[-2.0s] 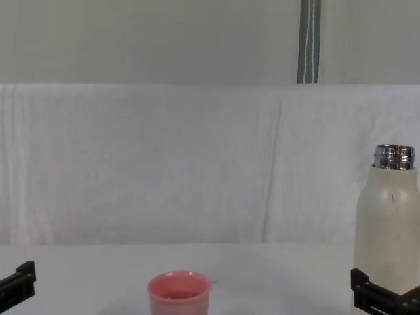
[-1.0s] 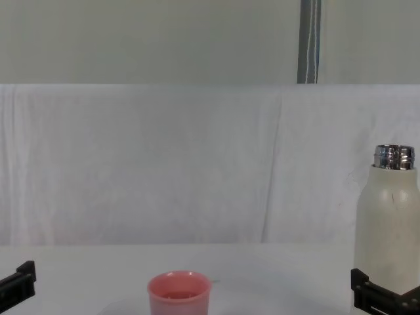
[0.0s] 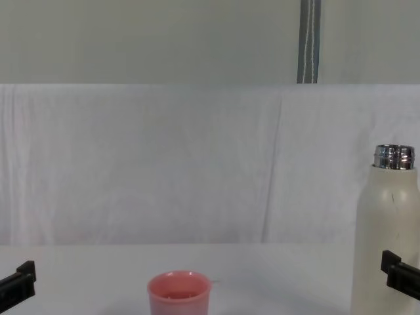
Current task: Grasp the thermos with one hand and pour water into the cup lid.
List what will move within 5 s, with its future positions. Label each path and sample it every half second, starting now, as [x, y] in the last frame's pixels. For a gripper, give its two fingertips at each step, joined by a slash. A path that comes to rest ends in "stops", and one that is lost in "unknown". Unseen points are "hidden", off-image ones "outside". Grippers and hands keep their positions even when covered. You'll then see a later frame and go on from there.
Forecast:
cream thermos bottle: [387, 247] [387, 247] [387, 247] [387, 247] [388, 246] [388, 246] [388, 246] [390, 245] [386, 234] [372, 208] [350, 193]
robot's right gripper: [384, 251]/outside [377, 250]/outside [369, 250]/outside [362, 246]/[417, 242] [358, 239]/[412, 236] [353, 235]/[406, 232] [351, 233]/[404, 230] [353, 233]/[403, 230] [352, 220]/[402, 215] [334, 194]/[382, 177] [311, 185]/[353, 151]

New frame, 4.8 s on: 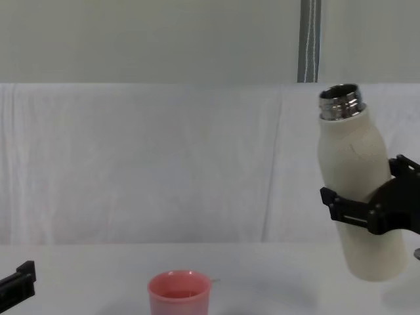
cream thermos bottle: [361, 190] [333, 198] [309, 206] [298, 208] [295, 208] [284, 208] [272, 209] [265, 216] [259, 224] [263, 234] [268, 240]
robot's right gripper: [320, 187]/[365, 158] [290, 194]/[328, 152] [275, 219]/[305, 171] [265, 222]/[293, 171] [265, 224]/[293, 173] [259, 224]/[285, 172] [246, 229]/[265, 175] [243, 241]/[256, 185] [240, 247]/[249, 191] [244, 257]/[251, 200] [250, 266]/[254, 208]

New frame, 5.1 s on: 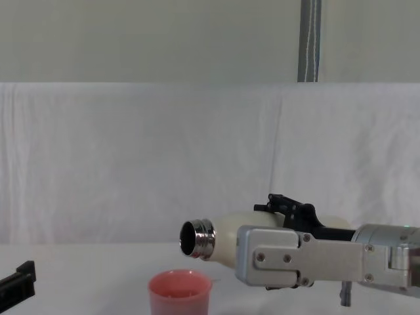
cream thermos bottle: [269, 242] [272, 241] [271, 236] [269, 232] [267, 227] [266, 223] [264, 218] [265, 215] [265, 212] [267, 210] [272, 206]
robot's right gripper: [251, 266]/[255, 208] [257, 267]/[258, 210] [258, 267]/[258, 209] [255, 262]/[254, 204] [253, 256]/[251, 198] [253, 250]/[250, 193] [250, 247]/[246, 189] [250, 242]/[246, 185] [251, 240]/[247, 183] [249, 241]/[248, 183] [251, 232]/[264, 175]

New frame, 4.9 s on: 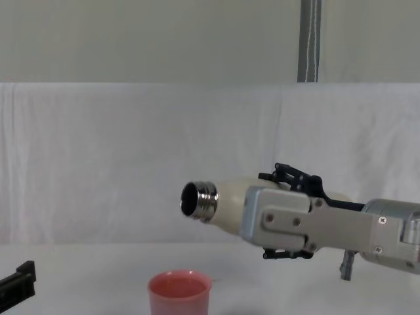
cream thermos bottle: [269, 209] [283, 192] [298, 175] [308, 173] [316, 175] [332, 184] [347, 194] [360, 211] [377, 226] [381, 238] [384, 242]
robot's right gripper: [249, 236]/[258, 178] [254, 207]/[281, 156] [261, 182]/[297, 141] [279, 179]/[320, 148] [279, 178]/[321, 146] [296, 180]/[341, 155] [312, 182]/[359, 163] [321, 199]/[368, 183] [339, 211]/[389, 201] [344, 225]/[394, 215] [347, 228]/[397, 221]

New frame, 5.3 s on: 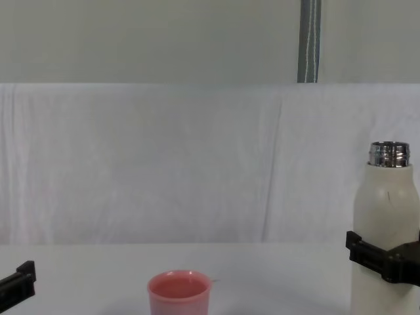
cream thermos bottle: [385, 244] [389, 245] [391, 245] stops
robot's right gripper: [348, 231]/[398, 225] [352, 231]/[404, 227] [354, 232]/[405, 228] [353, 233]/[404, 228] [352, 234]/[405, 228] [352, 233]/[405, 228] [351, 231]/[404, 225] [353, 232]/[407, 226] [355, 226]/[409, 219] [357, 213]/[411, 206] [356, 214]/[410, 208]

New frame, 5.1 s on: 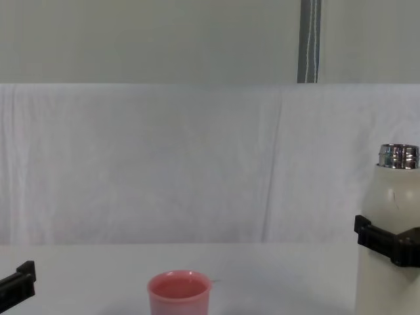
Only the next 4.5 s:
cream thermos bottle: [392, 246] [388, 247] [386, 248] stops
robot's right gripper: [356, 215]/[410, 210] [353, 224]/[407, 219] [351, 233]/[406, 228] [350, 237]/[406, 232] [351, 241]/[407, 236] [359, 248]/[417, 243] [362, 251]/outside [373, 259]/outside [361, 270]/outside [343, 272]/[405, 261]

